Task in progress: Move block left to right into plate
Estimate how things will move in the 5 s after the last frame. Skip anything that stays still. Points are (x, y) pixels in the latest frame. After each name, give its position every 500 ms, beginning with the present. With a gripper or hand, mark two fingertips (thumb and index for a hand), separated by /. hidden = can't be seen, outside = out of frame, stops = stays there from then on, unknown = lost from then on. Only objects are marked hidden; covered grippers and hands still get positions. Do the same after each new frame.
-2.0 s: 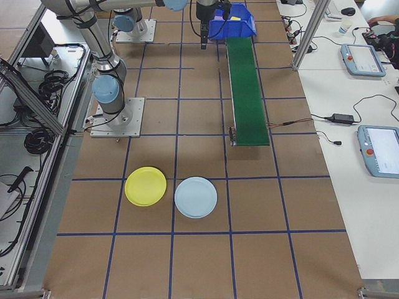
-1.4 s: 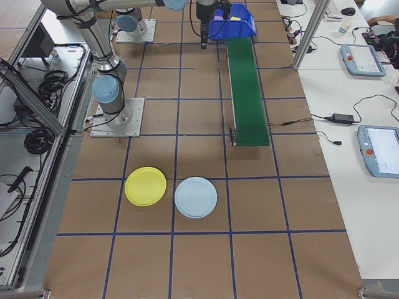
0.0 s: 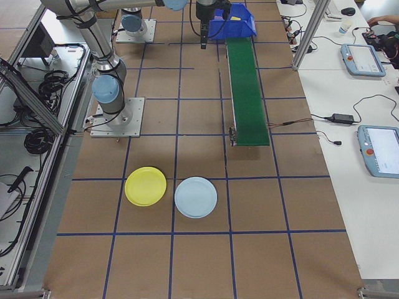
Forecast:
robot's left gripper: (225, 3)/(222, 11) (224, 11)/(221, 18) (226, 17)/(222, 24) (225, 23)/(222, 28) (224, 24)/(223, 26) (225, 4)/(224, 7) outside (232, 16)/(231, 18) (235, 34)/(233, 36) (241, 39)/(237, 45) (243, 31)/(238, 41)

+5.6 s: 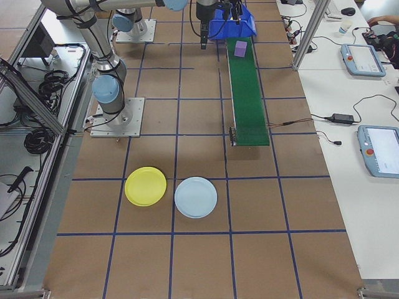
purple block: (241, 49) (241, 53) (242, 57) (242, 61) (243, 65) (244, 68) (244, 72) (245, 76) (246, 80) (246, 85) (246, 90)
yellow block: (235, 22) (235, 22) (235, 22) (235, 22) (235, 22) (235, 22) (235, 22) hidden hidden hidden (245, 13)
robot's left gripper: (243, 15)/(240, 24) (245, 6)/(242, 15) (245, 13)/(240, 21) (243, 15)/(239, 23) (241, 18)/(237, 26) (242, 15)/(238, 23) (239, 18)/(235, 25) (237, 23)/(234, 28) (240, 22)/(237, 25) (248, 0)/(244, 5) (247, 14)/(243, 18)
robot's right gripper: (202, 38)/(201, 50) (202, 38)/(201, 50) (202, 38)/(201, 50) (202, 38)/(201, 50) (202, 38)/(201, 51) (202, 38)/(201, 51) (202, 38)/(201, 51) (203, 39)/(202, 51) (220, 61)/(219, 76) (243, 82)/(242, 98) (250, 83)/(246, 99)

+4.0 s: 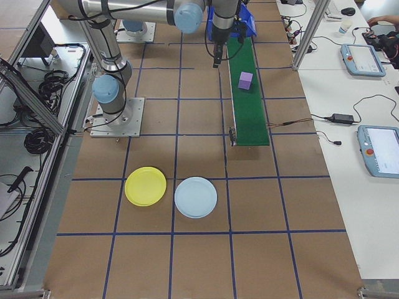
purple block: (246, 80) (246, 85) (246, 90) (247, 94) (247, 98) (243, 108) (233, 124) (209, 158) (198, 176) (198, 180) (197, 185)
yellow block: hidden hidden (245, 13) (244, 26) (243, 40) (244, 44) (244, 48) (245, 51) (245, 55) (246, 58) (247, 62)
robot's left gripper: (240, 22)/(237, 25) (248, 0)/(244, 5) (247, 14)/(243, 18) (246, 28)/(240, 35) (243, 20)/(238, 28) outside/(223, 4) outside/(213, 1) stops
robot's right gripper: (220, 61)/(219, 76) (243, 82)/(242, 98) (250, 83)/(246, 99) (251, 86)/(246, 102) (249, 101)/(248, 105) (248, 105)/(247, 109) (233, 128)/(233, 132) (204, 167)/(204, 173) (191, 178)/(188, 194) (190, 181)/(186, 201) (207, 168)/(204, 188)

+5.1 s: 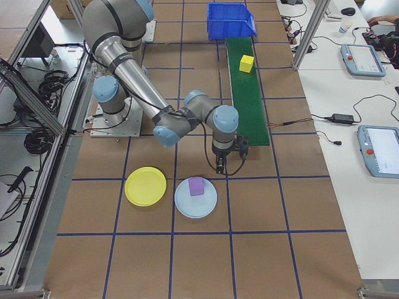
yellow block: (247, 64) (248, 68) (249, 73) (249, 77) (250, 80) (251, 85) (251, 90) (252, 94) (252, 99) (252, 106) (245, 120)
human hand: (372, 26)/(368, 24) (374, 23)/(370, 23) (376, 20)/(372, 21) (375, 21)/(371, 23) (374, 23)/(370, 26) outside outside outside outside (386, 9)/(381, 11) (382, 12)/(377, 14)
robot's right gripper: (216, 157)/(214, 176) (230, 110)/(228, 126) (241, 82)/(238, 97) (243, 75)/(238, 90) (244, 77)/(239, 92) (250, 78)/(245, 93) (252, 80)/(246, 95) (254, 84)/(249, 99) (254, 92)/(249, 106) (255, 105)/(253, 113) (250, 117)/(250, 123)

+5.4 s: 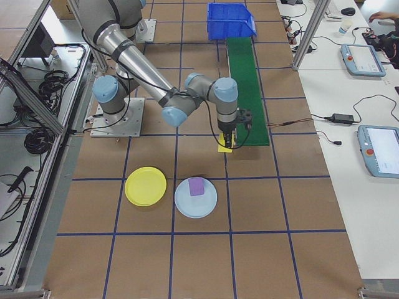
yellow block: (226, 143) (175, 166) (151, 177) (146, 178) (142, 179) stops
human hand: (375, 19)/(370, 22) (380, 16)/(374, 19) (383, 14)/(377, 17) (384, 13)/(378, 16) (385, 12)/(380, 14) (381, 13)/(376, 16) (375, 22)/(370, 22) (373, 24)/(369, 26) stops
robot's left gripper: outside/(212, 1) outside/(212, 1) outside/(212, 1) outside/(212, 1) outside/(212, 0) outside/(212, 0) outside/(212, 0) outside outside outside outside
robot's right gripper: (226, 142)/(226, 149) (168, 169)/(167, 177) (140, 172)/(134, 190) (143, 169)/(135, 189) (171, 151)/(166, 169) (201, 102)/(198, 117) (196, 53)/(194, 66) (190, 22)/(190, 34) (198, 31)/(199, 43) (202, 38)/(202, 51) (202, 39)/(202, 52)

